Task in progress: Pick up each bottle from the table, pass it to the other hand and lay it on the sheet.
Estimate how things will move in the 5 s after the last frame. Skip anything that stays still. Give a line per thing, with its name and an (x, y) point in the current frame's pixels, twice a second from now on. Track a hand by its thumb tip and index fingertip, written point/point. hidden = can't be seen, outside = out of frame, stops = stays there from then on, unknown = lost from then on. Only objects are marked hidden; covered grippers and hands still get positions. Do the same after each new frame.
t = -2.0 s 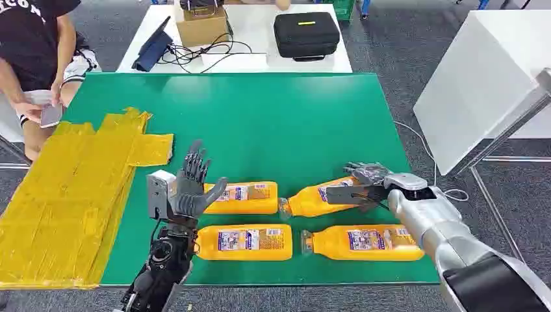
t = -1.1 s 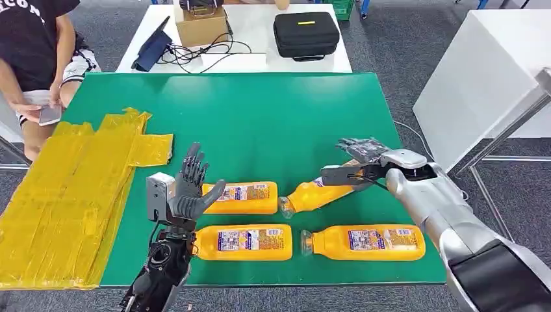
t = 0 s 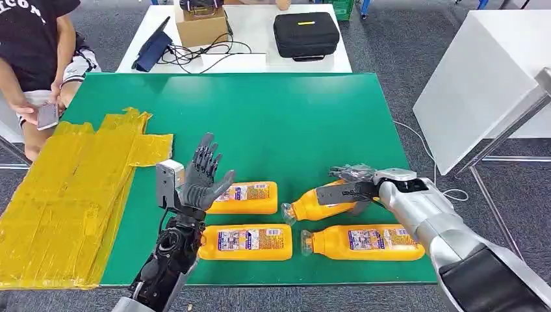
orange juice bottle: (331, 198) (331, 200) (337, 191) (342, 184) (340, 169) (330, 155) (319, 145) (302, 137) (288, 135) (248, 155) (236, 162)
left robot hand: (232, 172)/(210, 134) (233, 172)/(211, 135) (232, 178)/(210, 142) (225, 188)/(200, 153) (214, 192)/(187, 159) (222, 187)/(195, 149) (234, 179)/(210, 131) (252, 180)/(232, 117) (258, 182)/(237, 115) (260, 174)/(237, 113) (261, 179)/(238, 115)
right robot hand: (350, 211)/(331, 172) (350, 214)/(331, 173) (346, 208)/(337, 174) (343, 198)/(342, 168) (337, 186)/(343, 153) (331, 178)/(341, 139) (318, 170)/(336, 129) (299, 163)/(320, 121) (286, 164)/(306, 120) (258, 185)/(267, 138) (247, 200)/(258, 149)
human hand on the left: (36, 109)/(38, 123) (40, 106)/(39, 122) (41, 109)/(40, 122) (31, 53)/(53, 53) (85, 38)/(90, 46) (86, 40)/(90, 48) (80, 38)/(85, 47) (62, 25)/(67, 36) (63, 26)/(66, 38) (68, 31)/(71, 42) (77, 38)/(80, 48)
human hand on the right: (50, 102)/(61, 109) (47, 100)/(60, 106) (59, 107)/(57, 118) (41, 50)/(50, 65) (97, 40)/(110, 49) (90, 35)/(101, 44) (84, 28)/(95, 38) (69, 30)/(80, 42) (71, 34)/(79, 44) (73, 35)/(81, 44) (71, 42)/(80, 50)

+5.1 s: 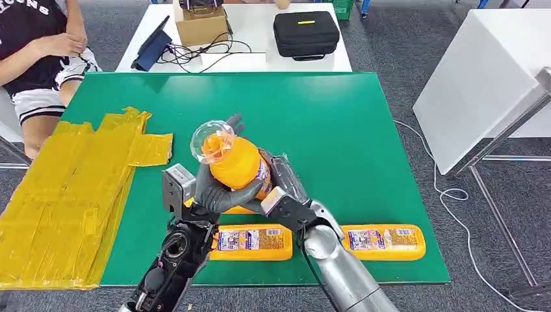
orange juice bottle: (236, 162) (230, 170) (219, 167) (182, 151) (143, 138) (130, 139) (117, 140) (110, 157) (116, 168) (120, 178) (119, 178)
left robot hand: (261, 181)/(238, 116) (253, 187)/(238, 141) (240, 178)/(225, 142) (208, 153)/(179, 126) (177, 141)/(137, 117) (157, 147)/(134, 119) (138, 153)/(131, 121) (135, 157)/(128, 119) (142, 155)/(135, 112) (148, 152)/(142, 105) (148, 147)/(151, 99)
right robot hand: (246, 203)/(258, 151) (238, 210)/(252, 158) (237, 216)/(250, 158) (256, 216)/(271, 151) (289, 213)/(309, 150) (304, 218)/(327, 155) (320, 224)/(345, 160) (317, 227)/(341, 163) (316, 228)/(338, 165) (318, 231)/(336, 170) (330, 242)/(331, 189)
human hand on the left: (79, 40)/(83, 50) (76, 52)/(77, 64) (62, 53)/(66, 67) (54, 53)/(59, 68) (53, 53)/(58, 69) (53, 56)/(57, 71) (53, 58)/(55, 72) (54, 58)/(55, 73) (54, 59)/(56, 73) (53, 59)/(55, 73) (50, 57)/(52, 70)
human hand on the right: (71, 43)/(79, 52) (129, 25)/(142, 24) (142, 23)/(156, 18) (142, 23)/(155, 17) (141, 23)/(153, 14) stops

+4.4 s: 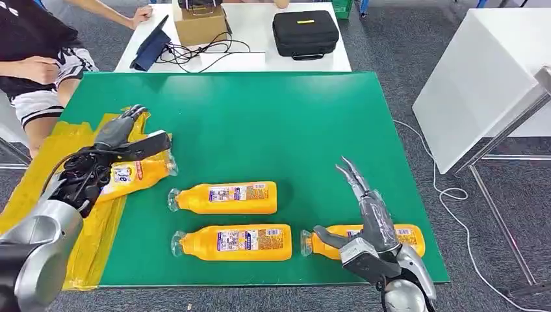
orange juice bottle: (121, 178) (119, 178) (118, 179) (117, 179) (118, 144) (132, 76) (151, 52) stops
orange juice bottle: (365, 242) (365, 242) (365, 242) (365, 242) (369, 242) (374, 242) (373, 240) (375, 229) (377, 197) (381, 150) (356, 115)
left robot hand: (148, 153)/(140, 106) (148, 148)/(149, 100) (148, 143)/(158, 95) (147, 148)/(160, 101) (146, 158)/(159, 112) (145, 161)/(159, 116) (147, 160)/(162, 116) (150, 158)/(163, 115) (158, 157)/(173, 112) (171, 157)/(188, 108) (211, 164)/(215, 105)
right robot hand: (315, 228)/(337, 166) (327, 240)/(332, 185) (339, 251)/(328, 204) (364, 259)/(345, 218) (383, 263)/(371, 223) (388, 263)/(385, 220) (386, 259)/(388, 214) (383, 250)/(389, 212) (375, 223)/(392, 189) (365, 185)/(396, 151) (337, 155)/(372, 121)
human hand on the left: (54, 59)/(56, 73) (50, 58)/(52, 70) (46, 56)/(49, 68) (84, 121)/(83, 135) (101, 149)/(97, 165) (128, 92)/(134, 106) (134, 73)/(139, 85) (75, 78)/(80, 90) (49, 77)/(52, 87) (43, 70)/(46, 81) (37, 68)/(41, 78)
human hand on the right: (140, 23)/(152, 13) (140, 23)/(151, 13) (140, 23)/(151, 13) (140, 23)/(151, 13) (140, 24)/(150, 13) (139, 25)/(149, 14) (138, 26)/(148, 16) (138, 28)/(148, 18) (141, 23)/(152, 15) (146, 14)/(160, 7) (148, 10)/(162, 4)

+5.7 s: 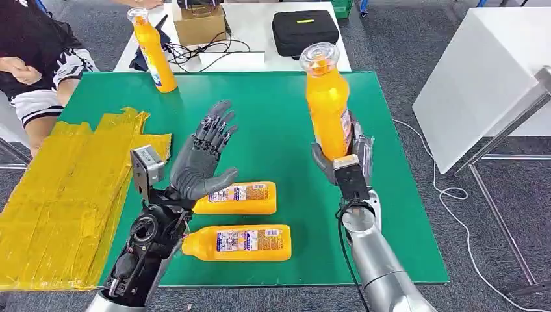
orange juice bottle: (329, 106) (237, 148) (229, 156) (220, 163) (213, 162) (183, 148) (164, 148) (149, 152) (134, 156) (132, 164) (133, 172)
left robot hand: (235, 172)/(228, 103) (238, 165)/(231, 97) (233, 169)/(228, 104) (228, 173)/(224, 124) (217, 168)/(214, 128) (199, 150)/(180, 116) (186, 151)/(168, 117) (175, 157)/(163, 122) (164, 163)/(158, 127) (162, 170)/(155, 132) (162, 178)/(153, 138)
right robot hand: (314, 146)/(349, 112) (244, 186)/(261, 140) (237, 196)/(252, 150) (231, 205)/(244, 157) (229, 207)/(237, 153) (239, 204)/(258, 140) (244, 202)/(266, 135) (248, 200)/(268, 131) stops

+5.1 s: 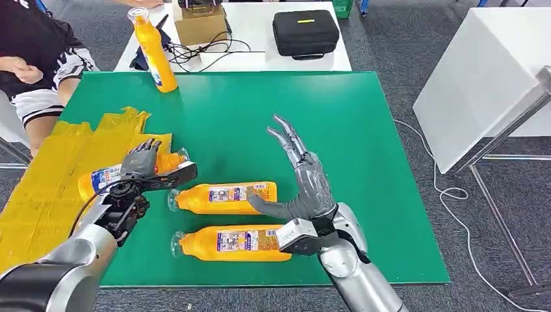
orange juice bottle: (133, 174) (133, 174) (135, 180) (135, 179) (135, 179) (135, 178) (135, 177) (128, 162) (111, 127) (102, 90) (122, 59)
orange juice bottle: (225, 198) (225, 198) (225, 198) (225, 198) (227, 198) (232, 199) (237, 200) (250, 187) (274, 155) (295, 127) (293, 119)
orange juice bottle: (234, 242) (234, 242) (233, 247) (233, 254) stops
left robot hand: (162, 179)/(152, 140) (131, 150)/(126, 115) (88, 135)/(122, 101) (94, 154)/(139, 102) (89, 169)/(138, 106) (93, 179)/(142, 113) (96, 190)/(146, 121) (102, 189)/(148, 123) (111, 170)/(149, 114) (128, 155)/(158, 108) (177, 158)/(194, 109)
right robot hand: (249, 197)/(268, 128) (254, 204)/(259, 141) (256, 217)/(243, 169) (249, 230)/(233, 188) (250, 228)/(237, 187) (255, 225)/(247, 184) (260, 222)/(257, 182) (271, 212)/(275, 172) (292, 192)/(307, 150) (308, 174)/(334, 131) (302, 166)/(332, 124)
human hand on the left: (37, 67)/(40, 78) (38, 67)/(41, 78) (38, 67)/(41, 78) (38, 67)/(41, 78) (37, 66)/(40, 77) (34, 62)/(38, 74) (31, 58)/(35, 72) (41, 61)/(45, 78) (70, 74)/(74, 95) (99, 82)/(104, 105) (114, 71)/(125, 83)

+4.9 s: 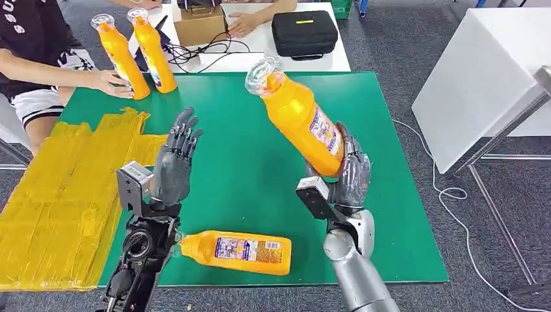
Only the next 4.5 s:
orange juice bottle: (300, 119) (265, 120) (243, 133) (240, 134) (240, 134) (240, 134) (218, 145) (189, 155) stops
left robot hand: (165, 155)/(189, 109) (222, 169)/(214, 112) (238, 177)/(215, 119) (240, 177)/(215, 121) (241, 177)/(215, 121) (241, 177)/(215, 121) (231, 172)/(207, 117) (213, 165)/(199, 111) (212, 165)/(199, 119) (211, 165)/(199, 128)
right robot hand: (307, 165)/(338, 124) (282, 166)/(307, 122) (267, 177)/(288, 129) (266, 179)/(285, 130) (266, 179)/(285, 130) (266, 179)/(285, 130) (250, 188)/(264, 139) (226, 198)/(230, 149) (225, 200)/(228, 151) (223, 203)/(227, 153)
human hand on the left: (121, 77)/(133, 88) (87, 49)/(93, 62) (91, 47)/(96, 58) (91, 54)/(97, 63) (71, 28)/(75, 40) (51, 36)/(55, 48) (52, 64)/(56, 76) (44, 68)/(49, 81) stops

